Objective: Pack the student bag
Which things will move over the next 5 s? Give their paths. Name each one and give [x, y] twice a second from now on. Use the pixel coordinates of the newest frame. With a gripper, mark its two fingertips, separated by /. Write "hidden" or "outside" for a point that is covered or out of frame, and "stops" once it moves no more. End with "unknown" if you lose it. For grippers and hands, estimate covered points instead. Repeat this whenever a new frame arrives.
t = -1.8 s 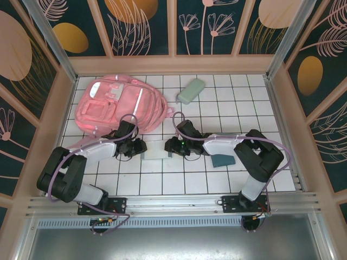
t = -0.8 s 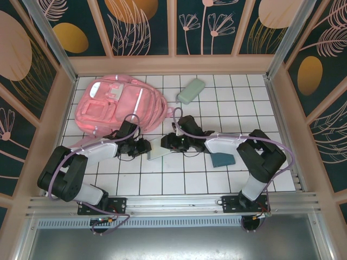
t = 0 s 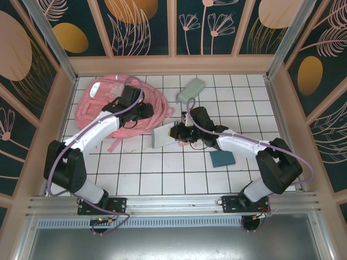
pink backpack: [121, 106] [121, 106] [122, 106] [125, 102] [124, 100] [125, 100] [127, 100] [129, 101] [129, 101] [130, 101] [132, 101]
white notebook: [165, 135] [172, 128] [177, 120] [166, 108] [147, 103] hidden hidden hidden hidden hidden hidden
robot's left gripper: [143, 113]/[150, 111] [142, 108]/[149, 109] [143, 102]/[143, 102] [128, 82]/[128, 82] [124, 76]/[124, 76] [126, 76]/[126, 76] [126, 77]/[126, 77] [128, 79]/[128, 79] [127, 80]/[127, 80] [129, 81]/[129, 81] [131, 80]/[131, 80]
robot's right gripper: [170, 134]/[171, 135] [177, 128]/[179, 129] [182, 120]/[184, 121] [173, 109]/[174, 110] [146, 99]/[147, 100] [124, 101]/[126, 103] [130, 103]/[136, 106] [128, 104]/[129, 104] [124, 107]/[131, 109] [143, 103]/[154, 106] [177, 96]/[189, 102]

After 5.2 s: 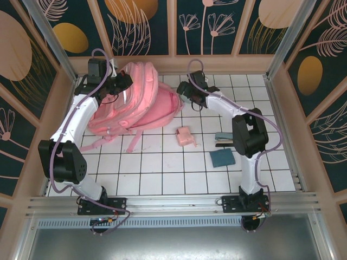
green pencil case: [193, 90] [192, 90] [183, 94] [173, 97] [165, 99] hidden hidden hidden hidden hidden hidden
robot's right gripper: [182, 90]/[197, 97] [184, 89]/[198, 97] [188, 94]/[199, 99] [193, 95]/[203, 100] [153, 99]/[164, 101] [140, 106]/[150, 107] [136, 107]/[152, 109] [157, 106]/[174, 109] [204, 121]/[215, 128] [224, 140]/[231, 147] [226, 137]/[232, 145]

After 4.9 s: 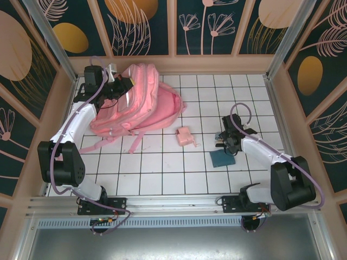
light blue stapler: [230, 140] [228, 139] [216, 121] [179, 97] [167, 100] [159, 101] stops
robot's right gripper: [226, 137]/[232, 145] [227, 140]/[230, 143] [217, 125]/[218, 126] [182, 101]/[184, 101] [161, 108]/[162, 108] [161, 101]/[163, 102] [158, 102]/[169, 103] [165, 110]/[179, 111] [176, 136]/[193, 135] [175, 136]/[192, 133] [177, 134]/[188, 132]

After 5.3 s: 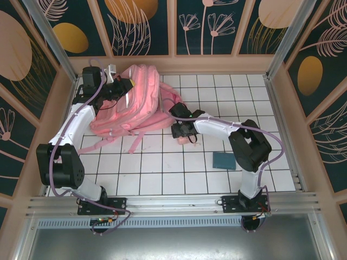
pink pencil sharpener: [185, 135] [177, 103] [173, 100] [169, 98] [170, 100] [170, 100] [170, 99] [170, 99] [171, 97] stops
robot's right gripper: [177, 132]/[188, 130] [170, 98]/[181, 99] [160, 92]/[169, 94] [164, 94]/[173, 97] [160, 98]/[175, 100] [162, 92]/[178, 93] [182, 98]/[188, 99] [178, 99]/[183, 100] [182, 96]/[182, 96] [185, 88]/[186, 88] [181, 89]/[182, 89]

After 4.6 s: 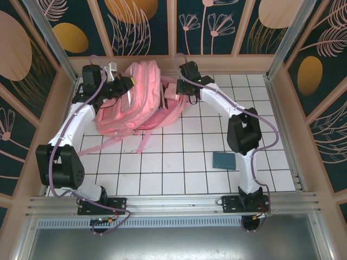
light blue stapler: [160, 97] [160, 100] [163, 103] [163, 103] [163, 103] [163, 103] [163, 103] [163, 103] [163, 103] [163, 103] hidden
pink pencil sharpener: [172, 92] [172, 96] [176, 102] [176, 102] [176, 102] [176, 102] [176, 102] [176, 102] [176, 102] [176, 102] hidden
teal wallet: [224, 161] [224, 161] [224, 161] [224, 161] [224, 161] [223, 159] [221, 156] [217, 156] [215, 153] [197, 132] [168, 109]
robot's right gripper: [183, 88]/[183, 88] [186, 92]/[187, 92] [186, 91]/[196, 94] [203, 117]/[220, 125] [210, 148]/[225, 161] [214, 158]/[228, 172] [214, 143]/[229, 155] [208, 151]/[225, 159] [207, 151]/[221, 155] [190, 124]/[202, 127] [161, 107]/[171, 110]

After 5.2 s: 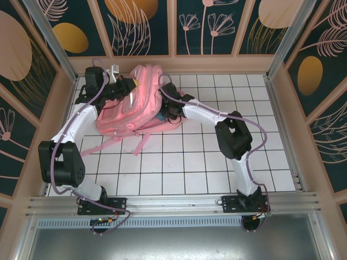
robot's left gripper: [137, 84]/[137, 84] [137, 84]/[137, 84] [136, 84]/[137, 84] [134, 87]/[138, 83] [114, 115]/[120, 109] [119, 143]/[122, 136] [125, 135]/[126, 133] [125, 129]/[125, 129] stops
robot's right gripper: [154, 109]/[167, 113] [156, 110]/[169, 114] [164, 117]/[174, 120] [179, 110]/[190, 114] [165, 118]/[176, 119] [150, 134]/[161, 132] [147, 139]/[157, 136] [139, 142]/[147, 139] [137, 140]/[143, 137] [137, 136]/[137, 136] [147, 138]/[147, 137]

